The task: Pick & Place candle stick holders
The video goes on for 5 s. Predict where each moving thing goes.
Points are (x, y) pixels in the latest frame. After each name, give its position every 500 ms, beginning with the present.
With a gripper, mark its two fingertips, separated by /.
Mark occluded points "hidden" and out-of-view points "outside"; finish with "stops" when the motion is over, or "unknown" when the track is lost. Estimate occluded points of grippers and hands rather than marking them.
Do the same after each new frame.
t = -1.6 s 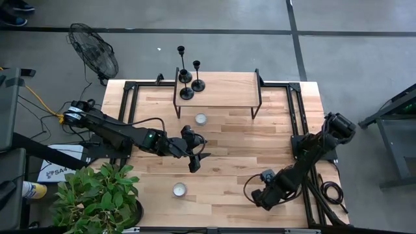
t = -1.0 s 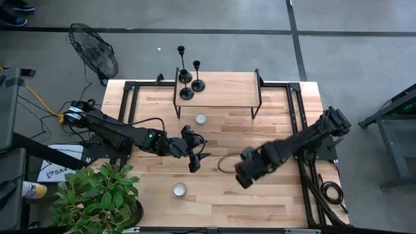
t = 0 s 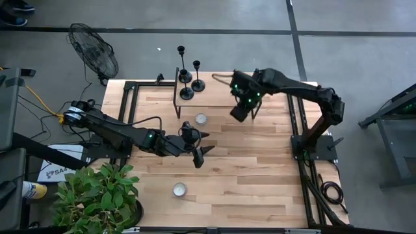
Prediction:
robot's left gripper: (210, 135)/(215, 146) (209, 131)/(215, 141) (209, 131)/(215, 141) (209, 131)/(215, 141) (209, 131)/(215, 141) (209, 132)/(215, 142) (209, 132)/(215, 142) (209, 132)/(215, 142) (209, 132)/(215, 142) (209, 132)/(215, 142) (202, 131)/(208, 141)
robot's right gripper: (241, 111)/(241, 111) (235, 98)/(235, 98) (231, 90)/(231, 90) (235, 87)/(235, 87) (230, 86)/(230, 86) (236, 81)/(236, 81) (242, 81)/(242, 81) (243, 81)/(243, 81) (242, 82)/(242, 81) (241, 81)/(244, 80) (246, 73)/(249, 71)

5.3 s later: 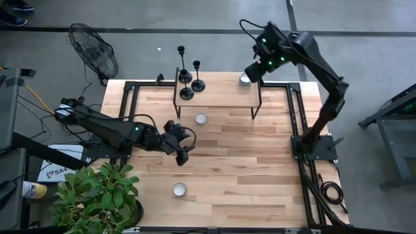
robot's left gripper: (191, 136)/(195, 147) (175, 150)/(179, 160) (175, 156)/(178, 166) (171, 163)/(175, 173) (165, 173)/(172, 181) (167, 178)/(175, 185) (168, 177)/(175, 184) (168, 176)/(175, 184) (169, 179)/(176, 187) stops
robot's right gripper: (253, 73)/(256, 71) (261, 96)/(265, 93) (242, 134)/(245, 130) (243, 153)/(245, 150) (245, 157)/(246, 154) stops

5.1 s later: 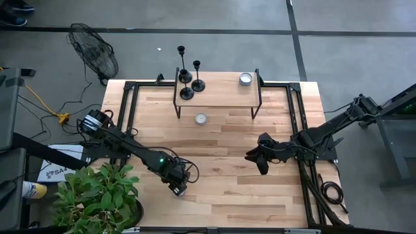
silver tealight candle holder: (179, 190) (179, 190) hidden hidden hidden hidden hidden hidden hidden (202, 176) (202, 175)
robot's left gripper: (170, 180)/(175, 186) (171, 182)/(174, 185) (171, 184)/(172, 185) (172, 185)/(172, 185) (172, 185)/(172, 185) (179, 182)/(179, 182) (184, 177)/(184, 177) (190, 173)/(190, 173) (193, 174)/(193, 174) (196, 171)/(196, 171) (197, 171)/(197, 171)

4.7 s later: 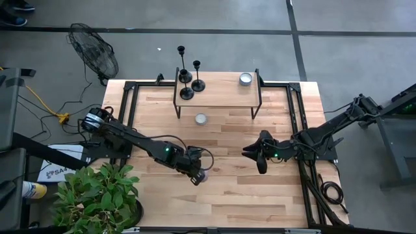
silver tealight candle holder: (202, 176) (203, 174) (205, 172) (206, 170) (208, 164) (210, 158) (211, 150) (210, 148) (209, 146) (210, 150) (211, 154)
robot's left gripper: (197, 171)/(197, 171) (197, 171)/(197, 171) (198, 169)/(198, 169) (200, 165)/(200, 165) (204, 163)/(204, 163) (205, 158)/(205, 158) (206, 146)/(206, 146) (206, 144)/(206, 144) (206, 141)/(206, 141) (206, 137)/(206, 137) (206, 147)/(206, 147)
robot's right gripper: (242, 154)/(243, 150) (234, 158)/(235, 153) (226, 157)/(228, 153) (230, 161)/(232, 157) (229, 163)/(231, 159) (228, 163)/(231, 156) (219, 162)/(224, 157) (218, 163)/(221, 156) (217, 154)/(222, 148) (217, 154)/(221, 146) (218, 161)/(219, 151)

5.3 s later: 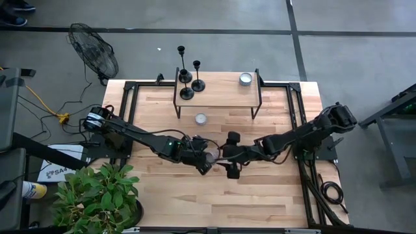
robot's right gripper: (217, 163)/(217, 150) (213, 170)/(212, 155) (207, 169)/(206, 154) (205, 171)/(204, 156) (205, 171)/(203, 156) (207, 175)/(204, 160) stops

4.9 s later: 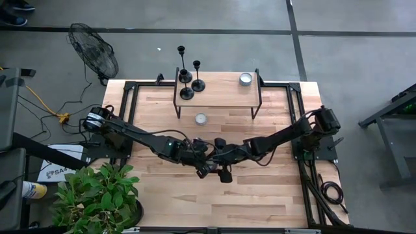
silver tealight candle holder: (213, 164) (216, 149) (219, 133) (222, 117) (227, 94) (224, 84) (224, 84) (223, 85) stops
robot's left gripper: (205, 157)/(206, 159) (205, 155)/(208, 159) (195, 142)/(198, 146) (194, 137)/(197, 142) stops
robot's right gripper: (208, 173)/(206, 160) (211, 172)/(210, 159) (210, 158)/(211, 145) (216, 122)/(223, 111) (219, 96)/(230, 89) (216, 84)/(227, 78) (215, 83)/(226, 78) (216, 83)/(227, 78) (216, 85)/(227, 80) (214, 86)/(225, 81) (212, 88)/(222, 82)

